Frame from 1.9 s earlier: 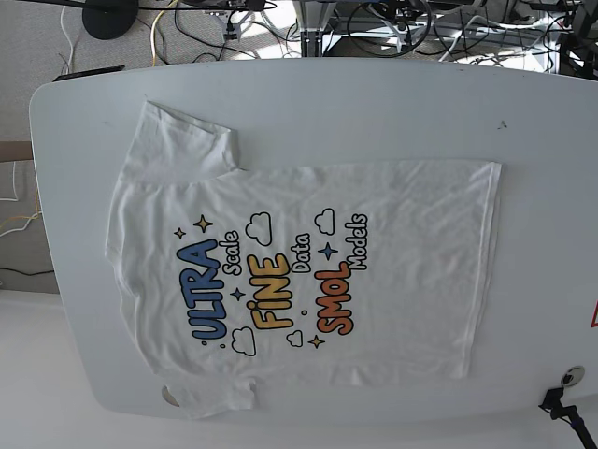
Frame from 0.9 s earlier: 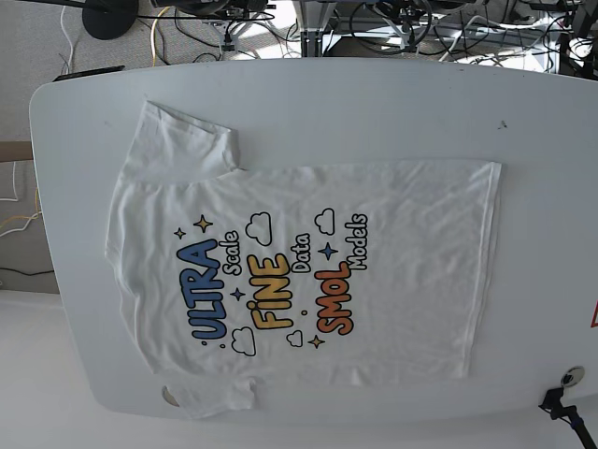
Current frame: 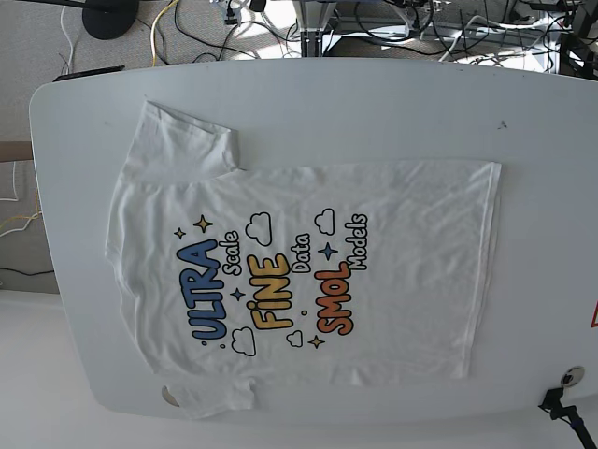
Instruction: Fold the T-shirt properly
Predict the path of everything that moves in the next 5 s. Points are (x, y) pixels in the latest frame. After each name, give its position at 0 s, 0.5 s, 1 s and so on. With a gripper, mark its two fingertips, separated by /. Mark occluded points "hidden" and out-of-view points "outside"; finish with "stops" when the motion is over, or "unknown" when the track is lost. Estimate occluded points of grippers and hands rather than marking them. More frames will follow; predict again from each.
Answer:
robot's left gripper: (408, 6)/(407, 6) (409, 7)/(408, 7) (418, 7)/(395, 4) (442, 7)/(412, 3) outside (478, 41)/(442, 33) (501, 119)/(463, 115) (541, 169)/(510, 175) (561, 171)/(531, 178) (558, 168)/(529, 175) (540, 172)/(511, 176)
robot's right gripper: outside outside outside outside outside (233, 15)/(193, 19) (220, 96)/(179, 98) (154, 144)/(130, 129) (145, 122)/(132, 102) (163, 139)/(152, 120) (160, 126)/(160, 126)

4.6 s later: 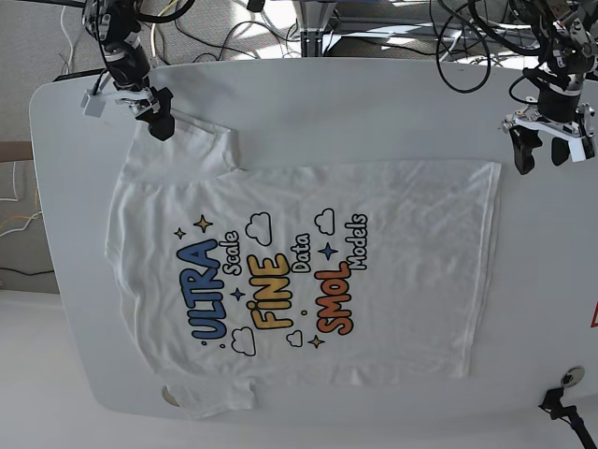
white printed T-shirt: (290, 264) (290, 264) (290, 264) (290, 264) (292, 257) (306, 221) (309, 231) (310, 244) (315, 255) stops
robot's left gripper: (559, 168)/(529, 175) (537, 169)/(510, 175) (506, 174)/(480, 177) (492, 184)/(482, 185) (487, 168)/(486, 168) (515, 130)/(514, 129) (504, 200)/(503, 200) (493, 227)/(492, 227) (511, 246)/(510, 246) (524, 288)/(495, 288) (554, 256)/(516, 248)
robot's right gripper: (164, 139)/(153, 121) (161, 126)/(161, 126) (162, 126)/(161, 126) (162, 126)/(161, 125) (160, 114)/(159, 114) (149, 86)/(149, 85) (150, 180)/(149, 180) (148, 226)/(148, 225) (163, 257)/(162, 256) (159, 290)/(150, 273) (145, 241)/(117, 227)

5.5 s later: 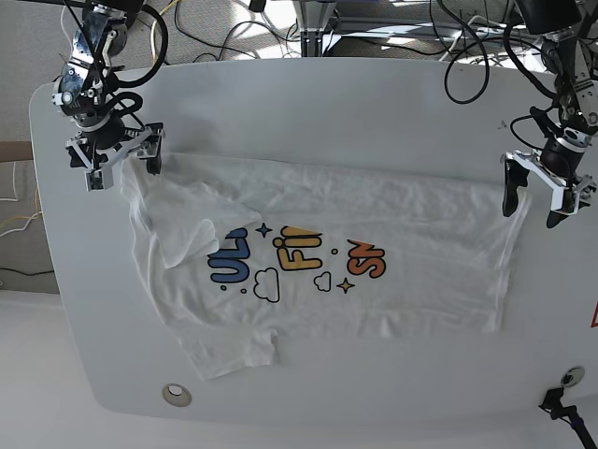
white printed T-shirt: (315, 256) (310, 254) (310, 254) (310, 234) (311, 197) (312, 177) (315, 167) stops
robot's left gripper: (550, 228)/(512, 219) (547, 225)/(509, 215) (523, 210)/(489, 204) (505, 201)/(504, 201) (505, 118)/(504, 117) (503, 100)/(501, 99) (539, 107)/(518, 98) (566, 204)/(543, 196) (547, 240)/(527, 238) (539, 237)/(514, 237) (525, 245)/(499, 243)
robot's right gripper: (155, 183)/(113, 184) (137, 183)/(129, 182) (137, 183)/(135, 182) (139, 173)/(137, 173) (143, 105)/(141, 105) (143, 99)/(141, 100) (155, 99)/(126, 104) (135, 171)/(103, 175) (153, 242)/(124, 243) (149, 253)/(120, 253) (149, 252)/(120, 252)

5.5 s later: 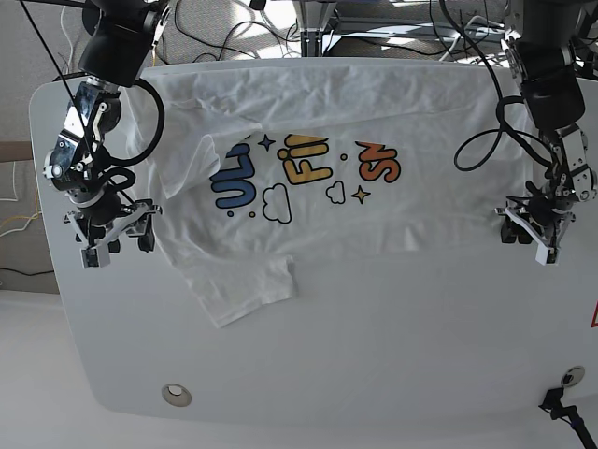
white printed T-shirt: (316, 166) (316, 166) (316, 166) (316, 166) (316, 166) (316, 166) (316, 166) (315, 166) (315, 164) (320, 157) (327, 148)
robot's left gripper: (520, 244)/(506, 243) (531, 233)/(509, 230) (521, 235)/(499, 233) (509, 233)/(509, 233) (509, 233)/(508, 233) (509, 233)/(508, 233) (507, 226)/(506, 226) (507, 226)/(506, 226) (509, 232)/(508, 232) (527, 246)/(526, 246) (536, 247)/(535, 246)
robot's right gripper: (148, 254)/(120, 254) (148, 252)/(119, 252) (148, 252)/(119, 252) (147, 258)/(118, 258) (158, 329)/(135, 320) (197, 307)/(174, 297) (233, 308)/(209, 299) (226, 298)/(225, 297) (192, 285)/(190, 284) (179, 253)/(177, 253) (171, 233)/(170, 233)

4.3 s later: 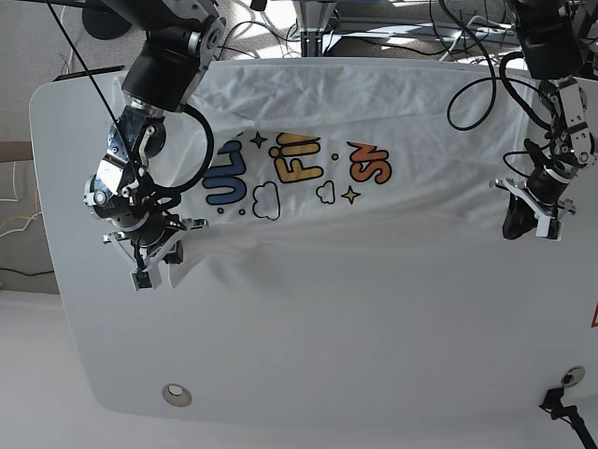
white printed T-shirt: (318, 160) (324, 151) (331, 143) (335, 133) (337, 123) (341, 119) (343, 119) (343, 120) (343, 120) (342, 120) (339, 116)
robot's left gripper: (512, 241)/(511, 241) (537, 251)/(536, 251) (533, 233)/(531, 233) (527, 203)/(526, 202) (540, 185)/(539, 184) (565, 177)/(538, 166) (567, 217)/(537, 204) (551, 203)/(522, 191) stops
robot's right gripper: (180, 263)/(178, 263) (179, 236)/(178, 236) (166, 215)/(165, 215) (178, 175)/(177, 175) (169, 160)/(167, 160) (180, 153)/(148, 164) (182, 207)/(148, 217) (182, 196)/(148, 206) (197, 190)/(166, 199) (207, 178)/(202, 180) (183, 169)/(182, 170)

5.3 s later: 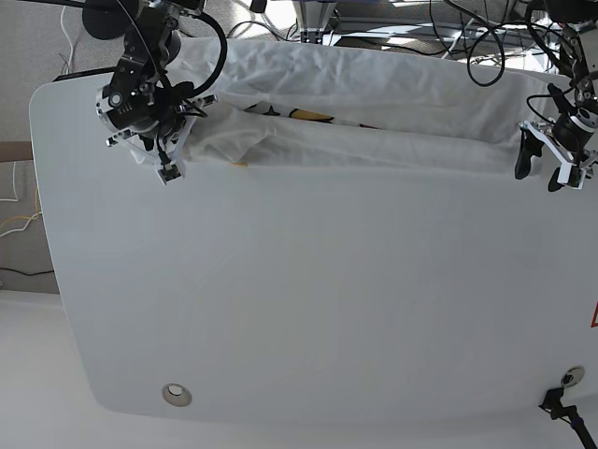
white printed T-shirt: (335, 109) (337, 109) (337, 109) (337, 111) (338, 116) (339, 138) (340, 169) stops
robot's left gripper: (551, 193)/(523, 183) (551, 193)/(522, 183) (548, 222)/(518, 208) (503, 169)/(503, 169) (486, 154)/(486, 154) (489, 171)/(489, 171) (492, 190)/(492, 190) (553, 209)/(539, 207) (559, 182)/(523, 183) (524, 187)/(490, 186) (497, 203)/(495, 203)
robot's right gripper: (183, 140)/(181, 140) (210, 139)/(181, 152) (199, 174)/(177, 185) (208, 128)/(207, 128) (209, 130)/(209, 131) (200, 168)/(200, 168) (204, 191)/(204, 191) stops

